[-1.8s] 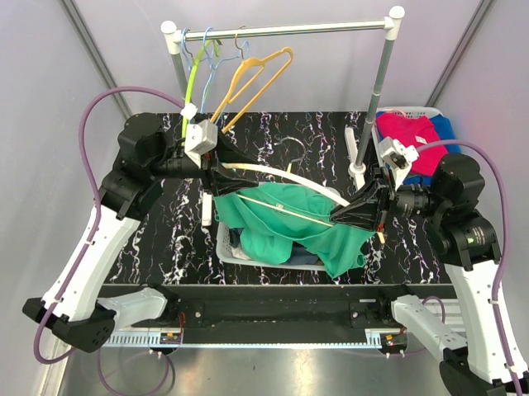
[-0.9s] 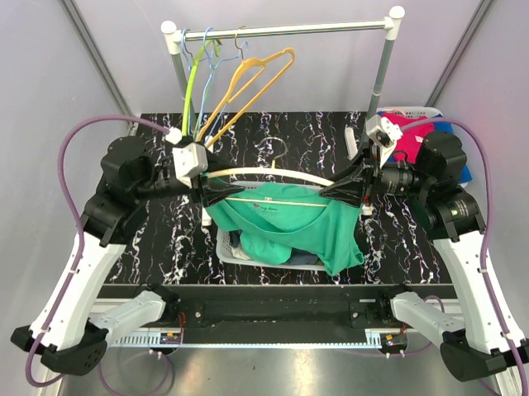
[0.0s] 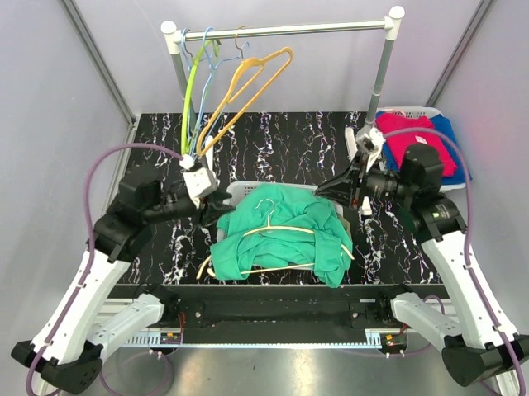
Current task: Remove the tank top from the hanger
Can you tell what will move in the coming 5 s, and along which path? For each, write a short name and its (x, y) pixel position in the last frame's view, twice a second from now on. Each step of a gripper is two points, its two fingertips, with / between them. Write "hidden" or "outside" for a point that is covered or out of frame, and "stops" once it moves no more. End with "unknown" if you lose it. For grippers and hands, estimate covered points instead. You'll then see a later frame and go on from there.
cream hanger with metal hook: (274, 246) (274, 246) (274, 246) (274, 246) (274, 246) (274, 246) (274, 246) (273, 247) (271, 247) (271, 244) (275, 234)
robot's left gripper: (232, 197)/(236, 207) (233, 223)/(237, 238) (232, 219)/(237, 235) (231, 218)/(236, 234) (231, 218)/(236, 234) (229, 217)/(235, 234) (229, 217)/(234, 234) (229, 217)/(234, 233) (229, 216)/(234, 233) (228, 214)/(234, 231) (227, 211)/(234, 228)
robot's right gripper: (316, 191)/(318, 187) (288, 232)/(289, 230) (284, 232)/(286, 230) (280, 240)/(282, 239) (283, 235)/(283, 234) (283, 227)/(285, 224) (282, 233)/(288, 226) (280, 236)/(287, 227) (286, 231)/(291, 225) (287, 231)/(288, 229) (284, 210)/(285, 209)

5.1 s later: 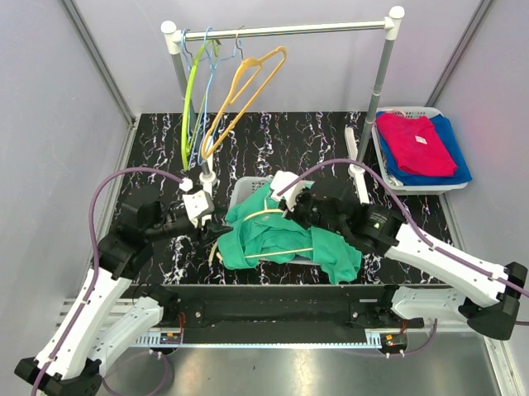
cream hanger with metal hook: (276, 233) (271, 240) (271, 240) (271, 240) (271, 240) (271, 240) (277, 229) (275, 219) (277, 217) (272, 218) (269, 209)
white perforated laundry basket: (288, 221) (289, 221) (289, 221) (289, 221) (289, 221) (289, 221) (292, 216) (294, 213) stops
robot's left gripper: (227, 210)/(234, 227) (229, 204)/(235, 222) (228, 204)/(235, 222) (227, 204)/(234, 223) (226, 204)/(233, 223) (226, 204)/(233, 223) (226, 204)/(233, 223) (225, 203)/(233, 224) (236, 195)/(241, 222) (240, 189)/(244, 214) (245, 205)/(245, 208)
robot's right gripper: (284, 206)/(285, 204) (282, 198)/(282, 198) (266, 206)/(277, 196) (265, 190)/(276, 188) (266, 201)/(275, 200) (267, 202)/(267, 202) (265, 189)/(265, 189) (265, 175)/(265, 175) (266, 176)/(266, 176) (265, 178)/(265, 178) (257, 168)/(257, 168)

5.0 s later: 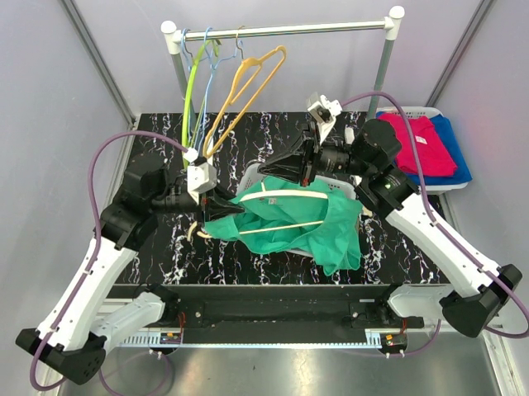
green tank top: (291, 221) (288, 218) (286, 214) (282, 211) (282, 213) (284, 214) (290, 212) (296, 210) (283, 202) (277, 200) (284, 205)
cream hanger with metal hook: (269, 210) (265, 201) (261, 191) (258, 189) (256, 191) (256, 192) (257, 193) (261, 198) (251, 173) (251, 156) (266, 161)
robot's left gripper: (245, 205)/(245, 208) (237, 197)/(238, 200) (233, 191)/(234, 195) (229, 184)/(230, 187) (228, 187)/(229, 191) (228, 189)/(229, 193) (229, 190)/(231, 194) (228, 196)/(229, 199) (224, 183)/(226, 187) (208, 157)/(210, 160) (238, 145)/(240, 149)
robot's right gripper: (259, 168)/(259, 168) (276, 171)/(288, 155) (320, 206)/(335, 198) (318, 214)/(334, 207) (325, 205)/(343, 199) (325, 206)/(325, 206) (374, 188)/(374, 188) (401, 171)/(401, 171) (347, 187)/(347, 187) (327, 172)/(343, 173) (381, 175)/(410, 178)

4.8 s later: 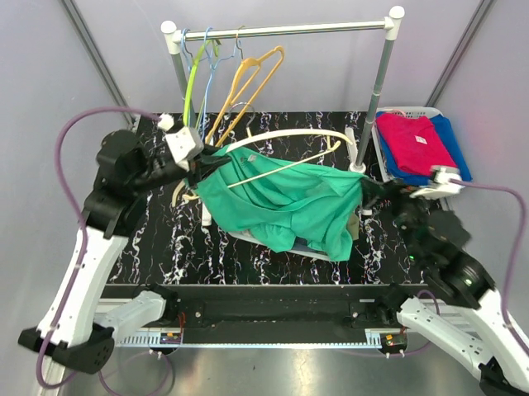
green tank top: (283, 203) (285, 210) (286, 214) (284, 216) (283, 216) (285, 215) (289, 214) stops
cream hanger with metal hook: (261, 156) (273, 171) (281, 183) (280, 193) (278, 197) (288, 197) (306, 198) (318, 207) (325, 209) (329, 210) (329, 212)
robot's left gripper: (229, 153)/(230, 156) (250, 146)/(251, 150) (258, 172)/(259, 175) (257, 177)/(257, 181) (255, 179)/(255, 183) (254, 175)/(254, 179) (249, 156)/(251, 199) (241, 189)/(247, 225) (238, 183)/(248, 217) (236, 171)/(248, 205) (243, 184)/(246, 199)
robot's right gripper: (362, 177)/(387, 181) (375, 173)/(408, 168) (323, 176)/(349, 148) (324, 210)/(337, 184) (336, 211)/(339, 204) (331, 215)/(332, 213) (353, 217)/(355, 215) (366, 230)/(367, 228) (375, 229)/(376, 227) (378, 233)/(379, 231) (377, 234)/(378, 233)

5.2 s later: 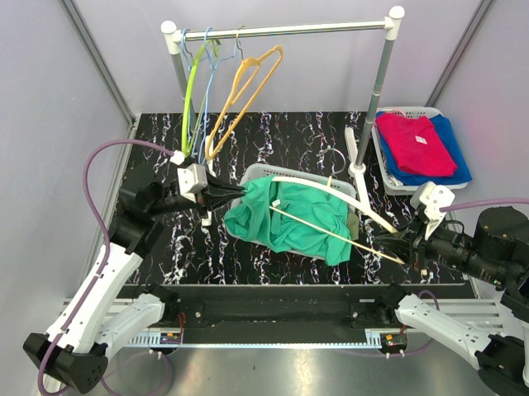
cream hanger with metal hook: (329, 212) (341, 211) (381, 203) (414, 172) (419, 157) (401, 155) (381, 136) (355, 115) (326, 96) (313, 88) (308, 87)
robot's left gripper: (245, 191)/(245, 192) (235, 170)/(235, 170) (245, 156)/(245, 156) (290, 169)/(290, 169) (281, 220)/(281, 220) (281, 216)/(284, 242) (272, 192)/(279, 225) (221, 137)/(244, 173) (101, 114)/(152, 137) (118, 130)/(163, 143) (92, 97)/(136, 98)
robot's right gripper: (377, 234)/(378, 232) (383, 237)/(384, 235) (426, 250)/(428, 248) (443, 210)/(445, 210) (439, 200)/(441, 199) (425, 197)/(427, 197) (410, 180)/(412, 180) (374, 147)/(376, 146) (348, 121)/(350, 120) (329, 109)/(331, 108) (325, 113)/(327, 112)

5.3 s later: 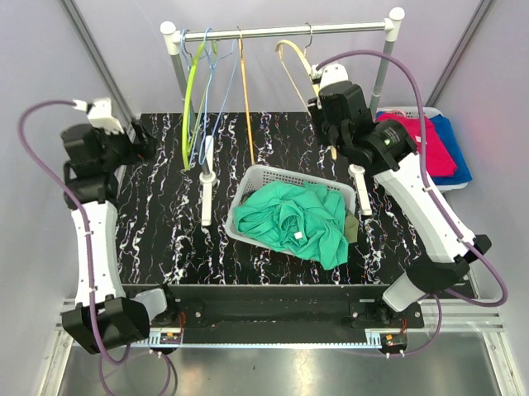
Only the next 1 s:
robot's left gripper: (127, 142)/(156, 139) (148, 159)/(176, 155) (162, 178)/(188, 175)
robot's right gripper: (319, 127)/(328, 124) (313, 159)/(345, 154) (345, 185)/(377, 187)

